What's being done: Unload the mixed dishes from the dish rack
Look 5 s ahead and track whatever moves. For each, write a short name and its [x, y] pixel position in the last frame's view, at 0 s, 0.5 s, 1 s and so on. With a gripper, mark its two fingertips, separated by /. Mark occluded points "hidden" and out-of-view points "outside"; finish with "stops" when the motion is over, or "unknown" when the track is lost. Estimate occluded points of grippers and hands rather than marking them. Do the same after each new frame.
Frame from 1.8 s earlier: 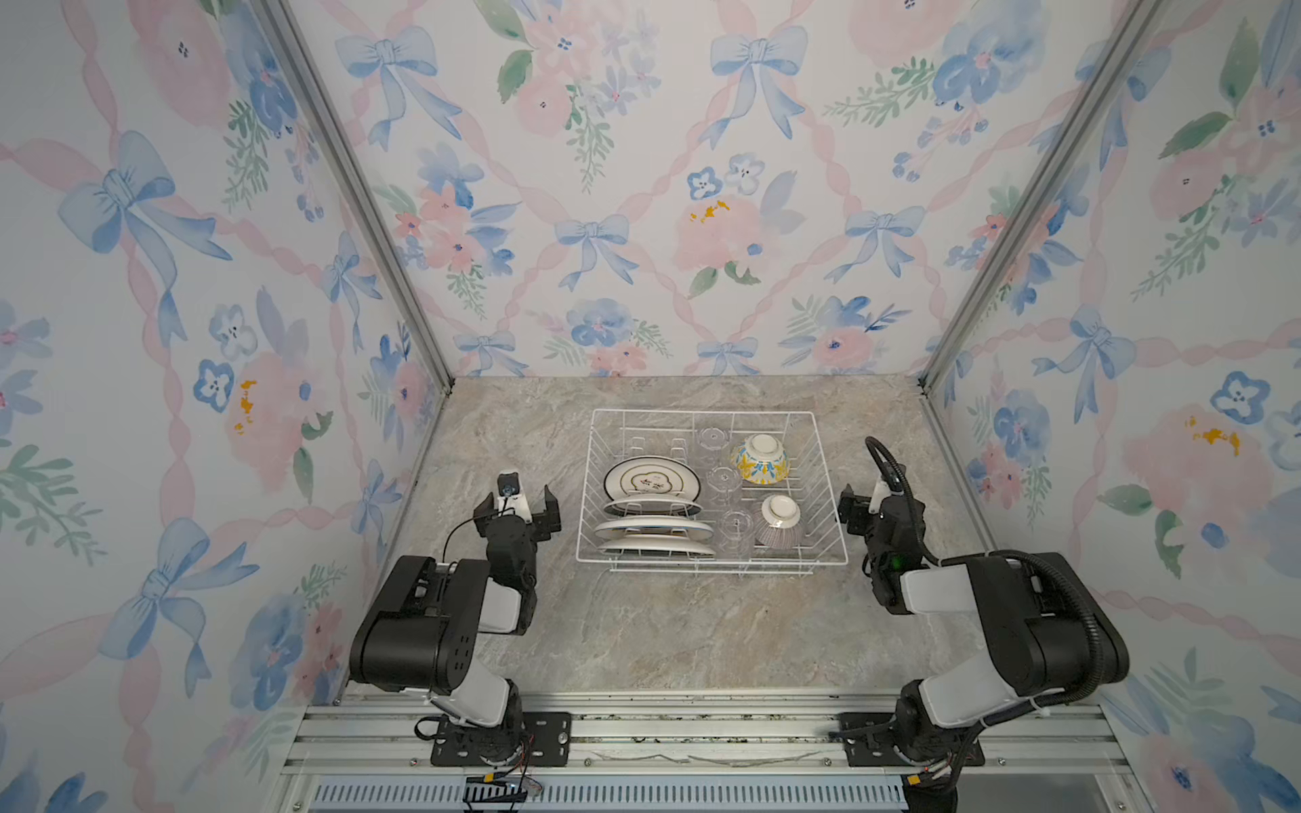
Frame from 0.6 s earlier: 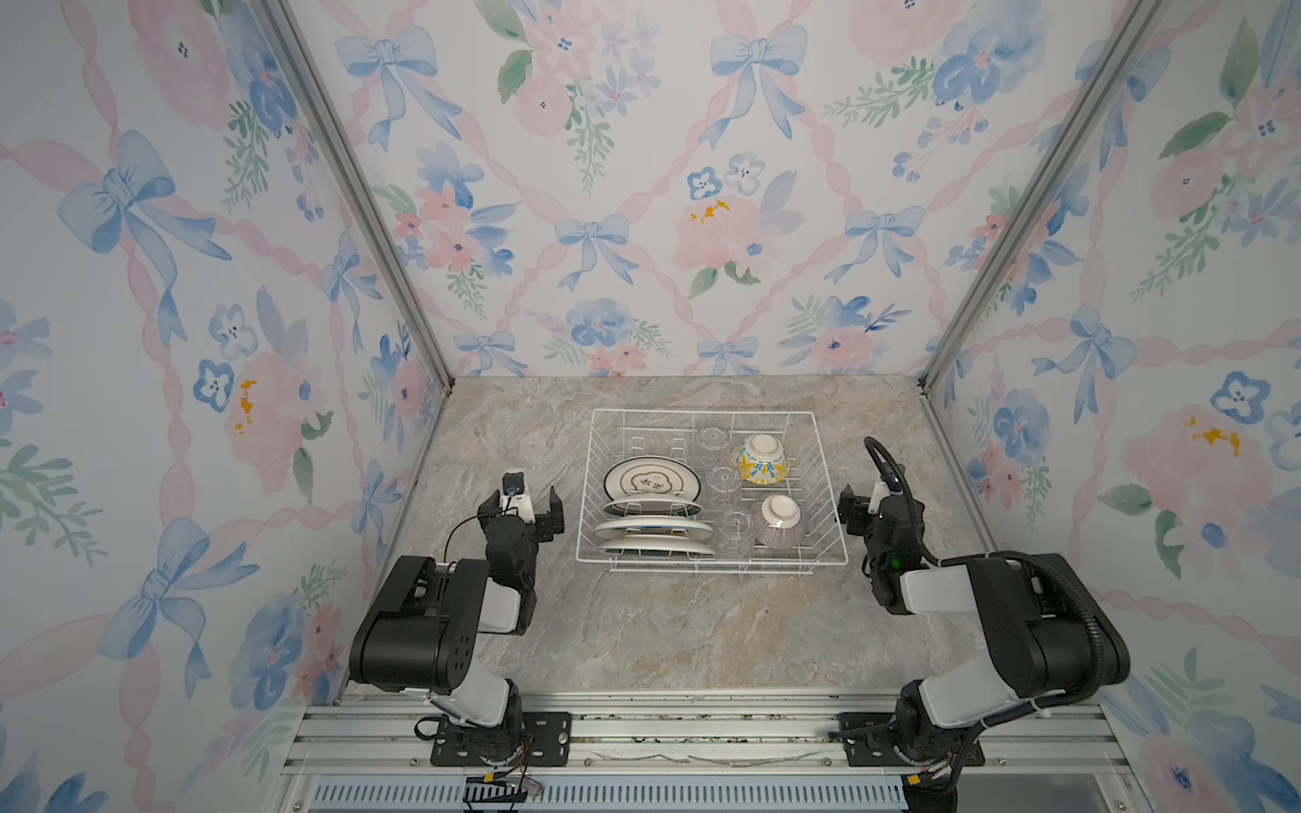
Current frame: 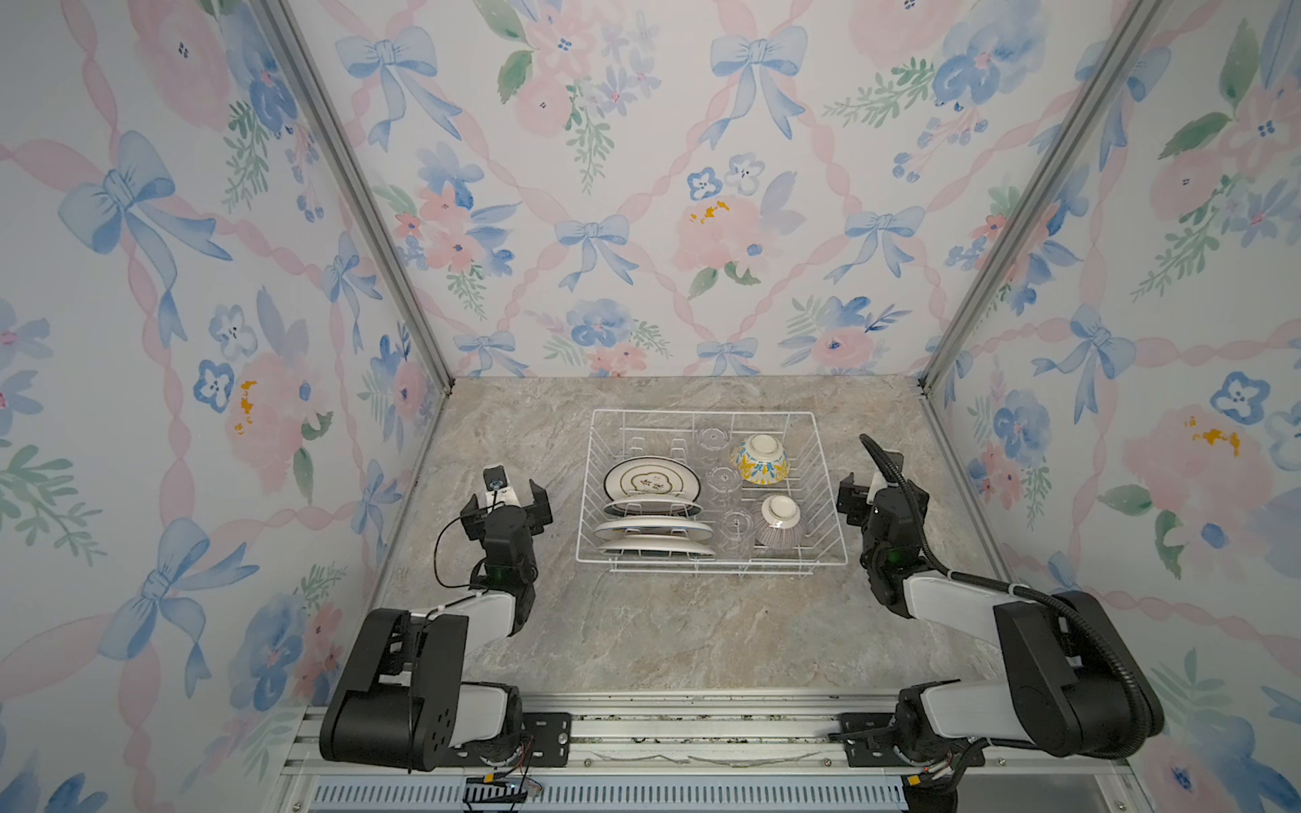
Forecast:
white plate with black rim and characters: [653, 488] [653, 488] [653, 488] [653, 488] [653, 488] [650, 484] [648, 482] [645, 457] [650, 419] [673, 399] [680, 406]
robot's left gripper: [479, 495]/[532, 483] [467, 499]/[521, 476] [493, 494]/[545, 473] [527, 472]/[578, 462] [538, 466]/[587, 460] [537, 462]/[587, 457] [535, 467]/[584, 461] [535, 467]/[584, 461] [535, 468]/[583, 461] [549, 470]/[594, 461] [585, 452]/[621, 442]
robot's right gripper: [851, 475]/[905, 482] [842, 445]/[901, 450] [742, 460]/[792, 437] [688, 474]/[717, 447] [669, 467]/[687, 447] [656, 469]/[667, 454] [661, 465]/[664, 460] [663, 455]/[665, 451] [681, 412]/[683, 409] [713, 401]/[716, 400] [716, 414]/[719, 414]

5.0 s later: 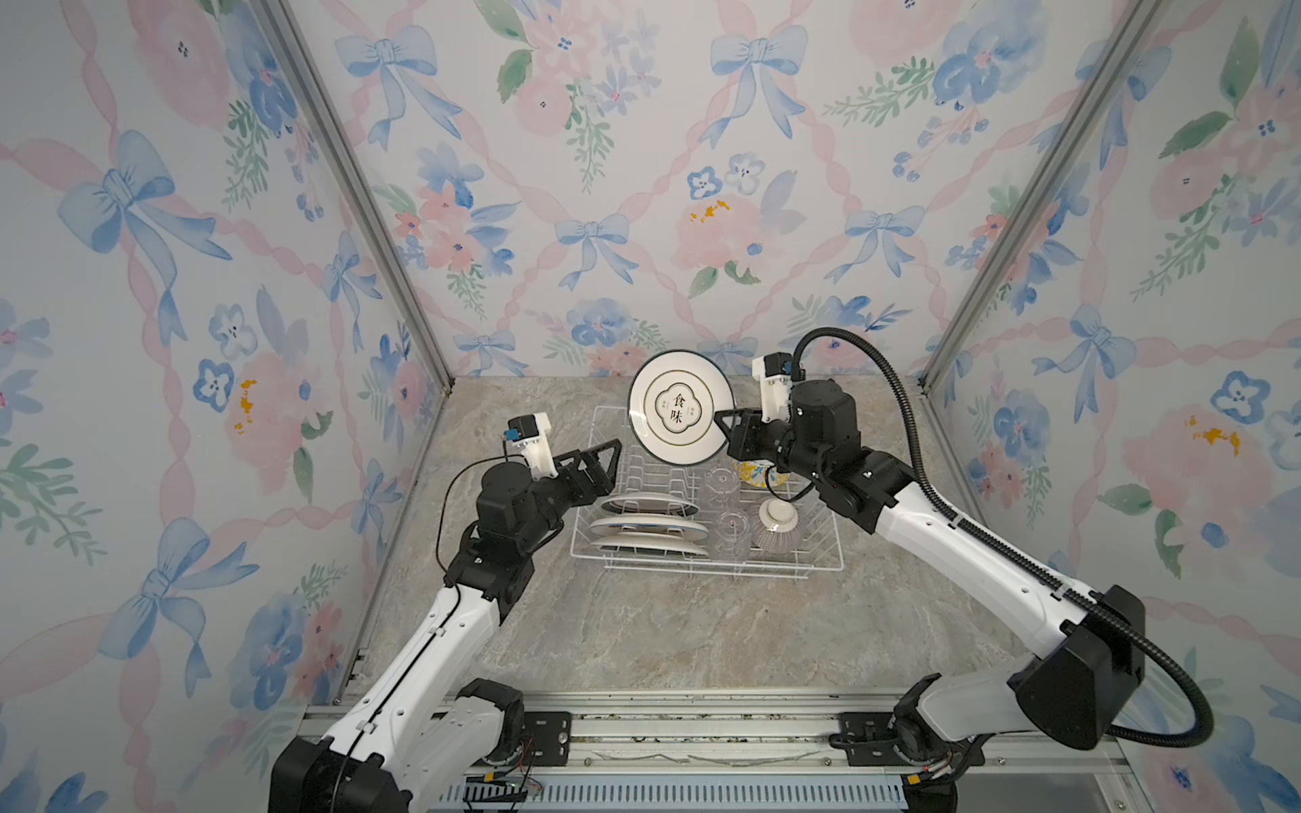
white plate with black rim and characters: [681, 406] [672, 398] [663, 390] [663, 391] [662, 394] [650, 398] [590, 396] [513, 430] [514, 457] [517, 478] [520, 482]
robot's left gripper: [582, 454]/[619, 444] [619, 432]/[645, 423] [629, 418]/[644, 411] [638, 410]/[642, 408] [640, 407]/[641, 406] [636, 412]/[638, 411] [571, 402]/[573, 401] [500, 449]/[501, 447] [494, 479]/[495, 476] [506, 494]/[507, 491] [505, 500]/[513, 484]
robot's right gripper: [717, 415]/[719, 415] [707, 404]/[709, 405] [698, 405]/[700, 406] [693, 410]/[695, 411] [688, 402]/[701, 412] [685, 404]/[710, 417] [714, 413]/[750, 418] [733, 451]/[779, 446] [735, 474]/[783, 466] [739, 481]/[788, 473] [741, 488]/[791, 479]

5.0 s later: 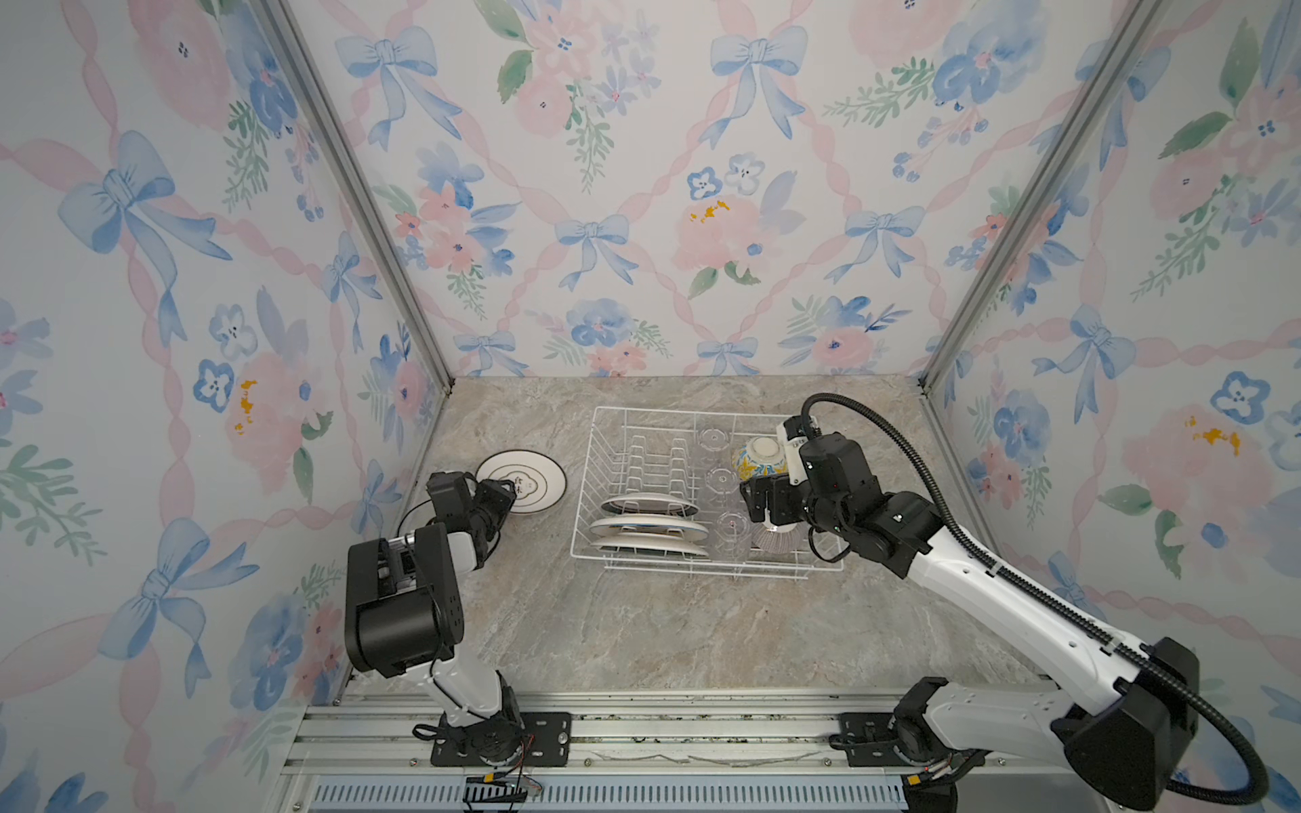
robot's left gripper: [505, 500]/[513, 484] [496, 512]/[514, 474] [480, 524]/[505, 485] [483, 515]/[512, 477] [497, 500]/[532, 468] [502, 495]/[539, 467] [525, 495]/[563, 472] [529, 495]/[567, 473] [530, 496]/[569, 474] [535, 497]/[573, 475] [541, 497]/[580, 476]
robot's right gripper: [741, 488]/[791, 479] [742, 488]/[792, 480] [740, 490]/[790, 480] [727, 503]/[776, 488] [706, 527]/[751, 501] [683, 561]/[722, 523] [674, 551]/[711, 516] [663, 535]/[691, 509] stops

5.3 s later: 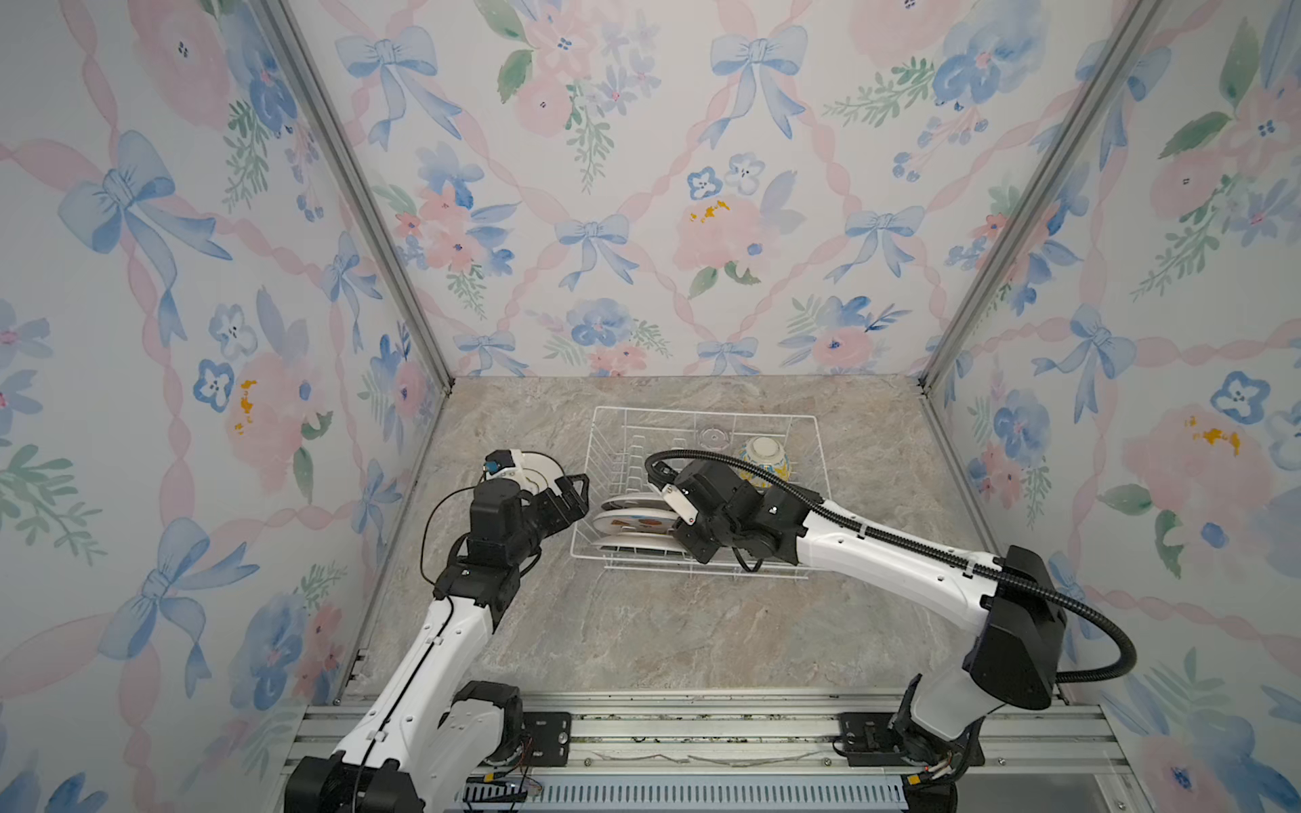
white plate with watermelon pattern: [644, 520] [653, 516] [653, 514] [658, 501] [666, 479] [670, 478] [675, 475] [680, 473] [684, 469] [686, 460] [683, 453]
robot's left gripper: [547, 500]/[586, 479] [550, 497]/[590, 477] [550, 498]/[590, 478] [550, 498]/[591, 478] [550, 498]/[591, 478] [550, 498]/[591, 478] [553, 492]/[594, 472] [564, 485]/[605, 466] [589, 467]/[628, 452] [600, 465]/[637, 451] [612, 462]/[647, 448]
robot's right gripper: [678, 527]/[689, 513] [689, 511]/[696, 503] [693, 507]/[699, 501] [700, 502]/[705, 496] [714, 470]/[718, 467] [720, 464]/[724, 462] [728, 455]/[731, 454] [736, 448]/[739, 447] [740, 446]/[743, 445] [742, 441]/[745, 441] [738, 435]/[740, 436]

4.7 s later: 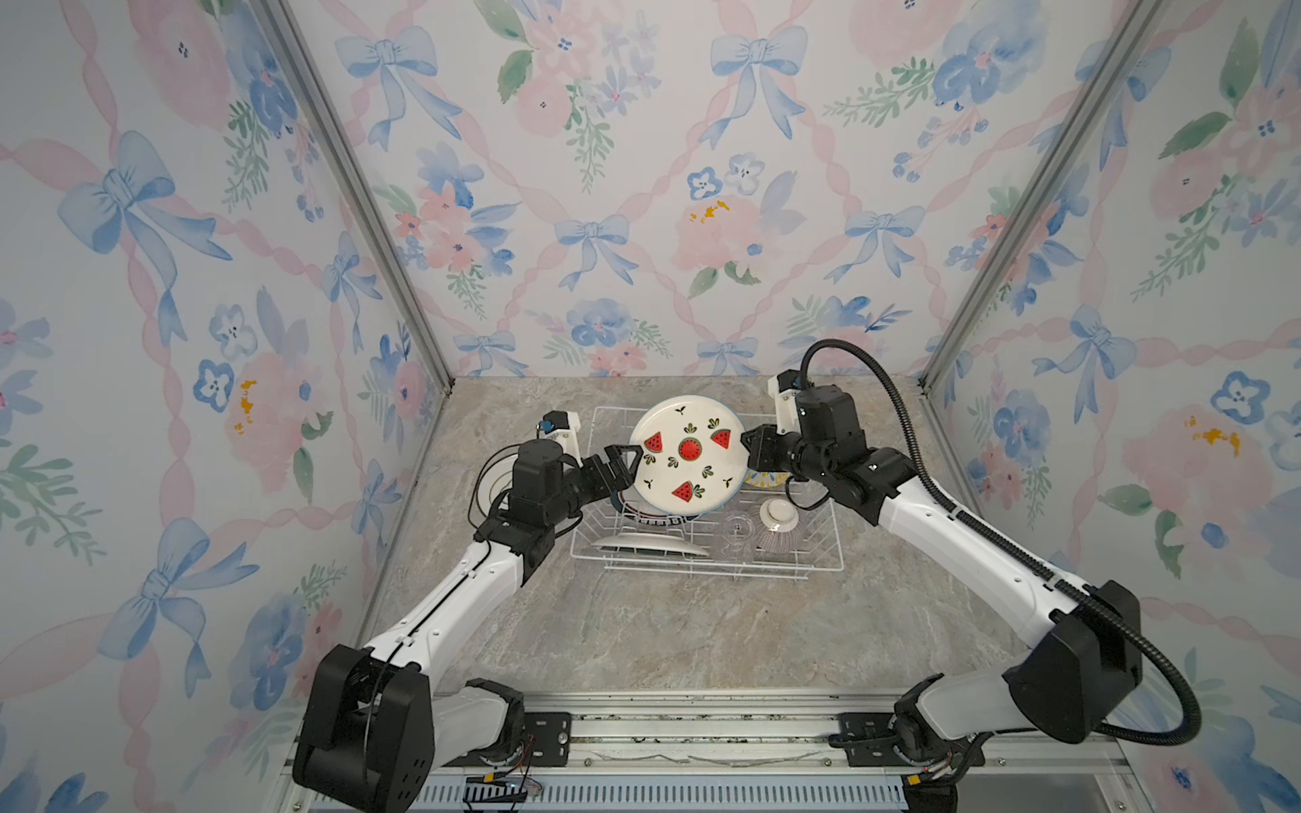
white plate with watermelon pattern: [687, 455] [680, 450] [676, 447] [674, 444] [671, 441] [676, 434] [676, 440] [675, 447] [674, 449] [662, 443] [635, 434]
robot's left gripper: [604, 465]/[641, 450] [617, 462]/[651, 448] [625, 453]/[658, 439] [629, 448]/[661, 434] [635, 444]/[656, 433] [643, 430]/[646, 429] [643, 431]/[646, 430] [641, 444]/[644, 442] [640, 444]/[644, 442] [634, 441]/[638, 439] [603, 432]/[606, 430]
robot's right gripper: [743, 436]/[746, 436] [736, 432]/[739, 432] [732, 429]/[734, 430] [729, 428]/[731, 429] [727, 427]/[729, 428] [731, 431]/[733, 432] [725, 427]/[735, 431] [717, 415]/[732, 420] stops

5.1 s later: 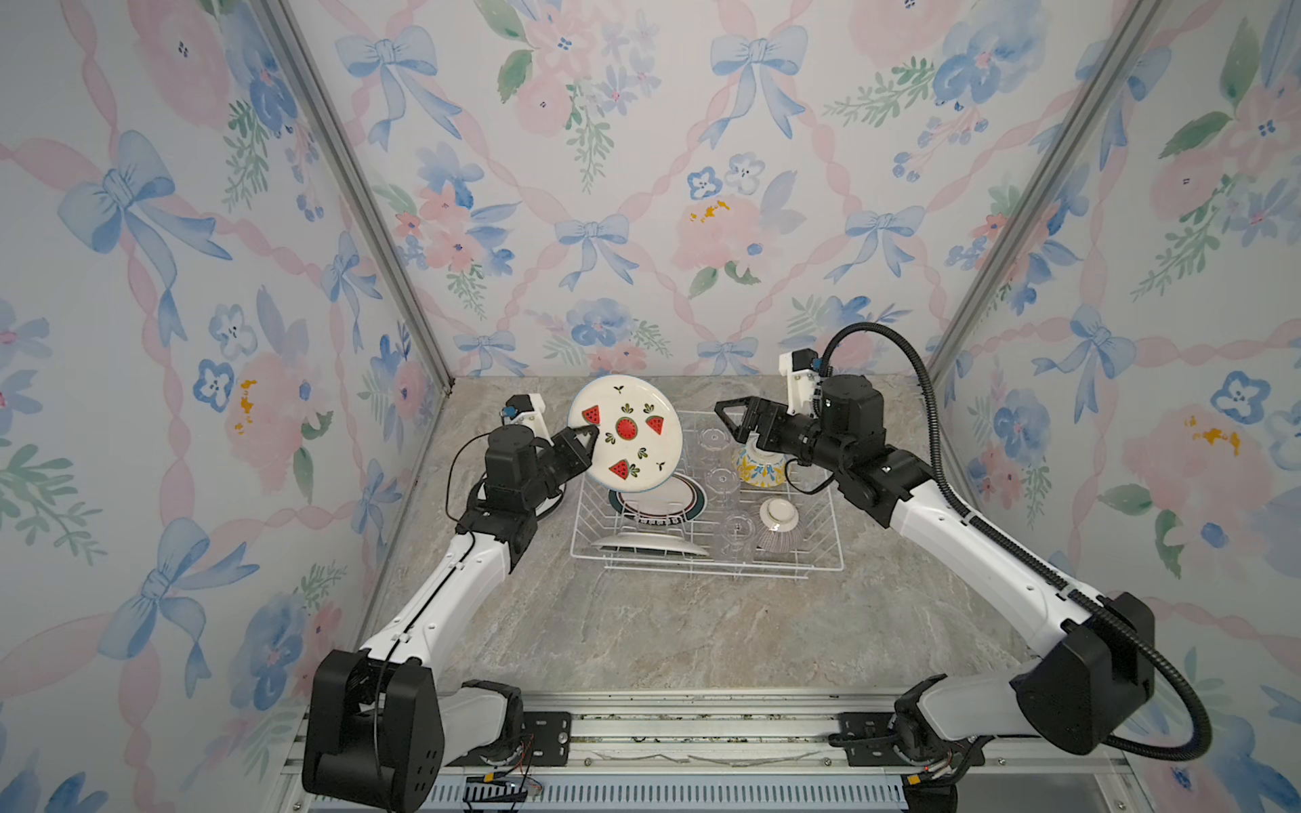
white plate with watermelon pattern: [624, 433] [573, 433] [522, 449] [511, 474] [510, 487] [515, 488] [517, 489] [519, 491] stops
robot's left gripper: [591, 433]/[595, 430] [539, 440]/[543, 437] [490, 462]/[493, 459] [473, 487]/[476, 483] [487, 503]/[490, 499] [489, 498]/[491, 494] [490, 498]/[493, 494] [488, 503]/[497, 490] [476, 515]/[504, 478] [476, 516]/[509, 481] [481, 516]/[517, 483]

